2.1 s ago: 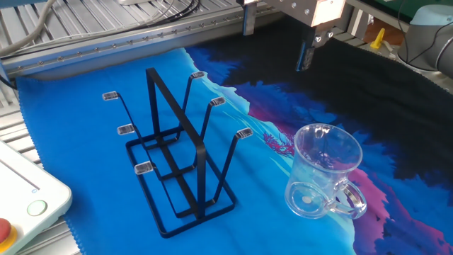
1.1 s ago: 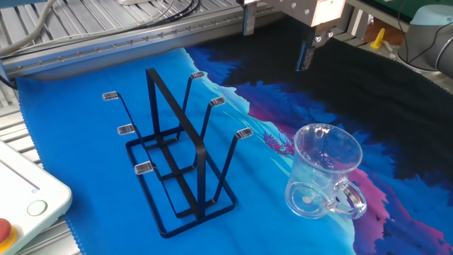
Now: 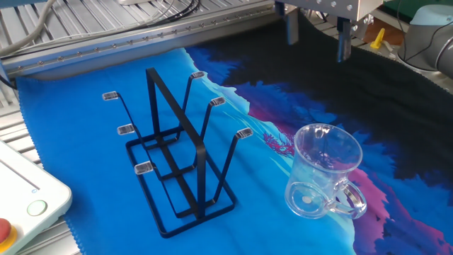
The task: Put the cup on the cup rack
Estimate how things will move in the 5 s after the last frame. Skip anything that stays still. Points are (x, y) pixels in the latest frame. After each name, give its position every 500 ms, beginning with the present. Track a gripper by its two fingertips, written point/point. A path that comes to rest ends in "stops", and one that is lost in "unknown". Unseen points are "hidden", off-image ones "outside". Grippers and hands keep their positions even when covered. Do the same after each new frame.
robot gripper: (292, 43)/(343, 60) (299, 46)/(335, 57) (305, 50)/(322, 54) (311, 57)/(320, 58) (331, 76)/(340, 78) (351, 95)/(361, 97) (354, 115)/(364, 117) (361, 114)/(371, 116) (364, 99)/(374, 101) (372, 89)/(382, 90) (387, 91)/(397, 92)

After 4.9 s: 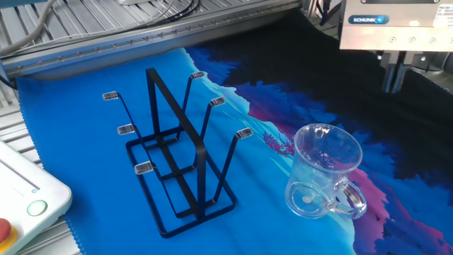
robot gripper: (386, 91)/(396, 92) (392, 90)/(402, 91) (400, 102)/(410, 102) (405, 154)/(415, 155) (386, 196)/(396, 197) (358, 222)/(369, 223) (349, 217)/(359, 218) (341, 213)/(351, 213) (335, 208)/(345, 208) (331, 202)/(341, 202) (332, 198)/(342, 198)

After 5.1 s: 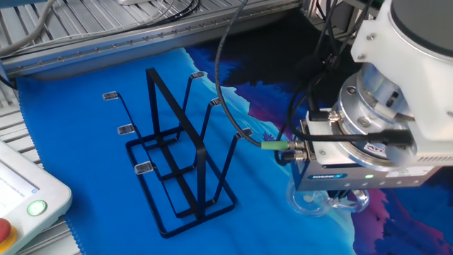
robot gripper: (332, 198)/(342, 198) (337, 195)/(347, 195) (343, 195)/(352, 195) (349, 196)/(358, 195) (361, 195)/(370, 194) (370, 197)/(379, 196) (370, 202)/(379, 200) (365, 205)/(372, 201) (360, 212)/(366, 207) (361, 220)/(366, 215) (368, 216)/(372, 211)

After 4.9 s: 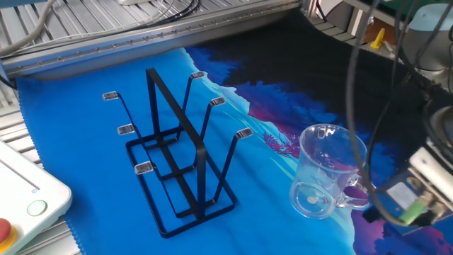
robot gripper: (366, 218)/(370, 212) (376, 209)/(379, 203) (386, 208)/(390, 202) (390, 210)/(393, 204) (393, 213)/(397, 207) (396, 216)/(400, 210) (403, 227)/(406, 221) (411, 234)/(415, 228) (436, 236)/(440, 230) outside outside

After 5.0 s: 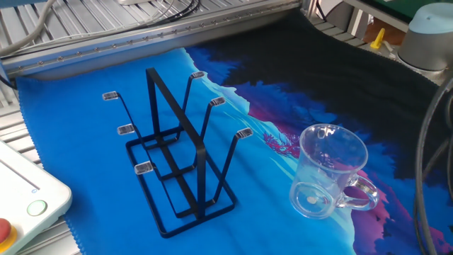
robot gripper: outside outside outside outside outside (398, 229)/(415, 217) (397, 229)/(421, 213) (399, 228)/(429, 209) (389, 229)/(420, 206) (376, 231)/(407, 203) (361, 225)/(392, 196)

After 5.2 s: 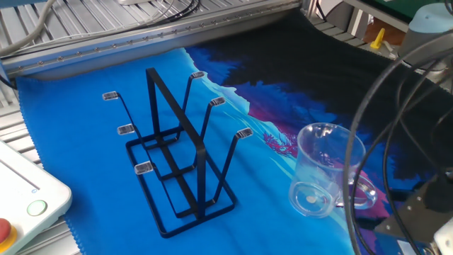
robot gripper: (355, 221)/(386, 193) (364, 218)/(395, 192) (380, 217)/(409, 195) (386, 215)/(409, 196) (375, 210)/(397, 191) (363, 202)/(385, 182) (357, 202)/(380, 181) (355, 205)/(382, 180) (352, 207)/(383, 179) (353, 207)/(382, 183) (355, 206)/(380, 187)

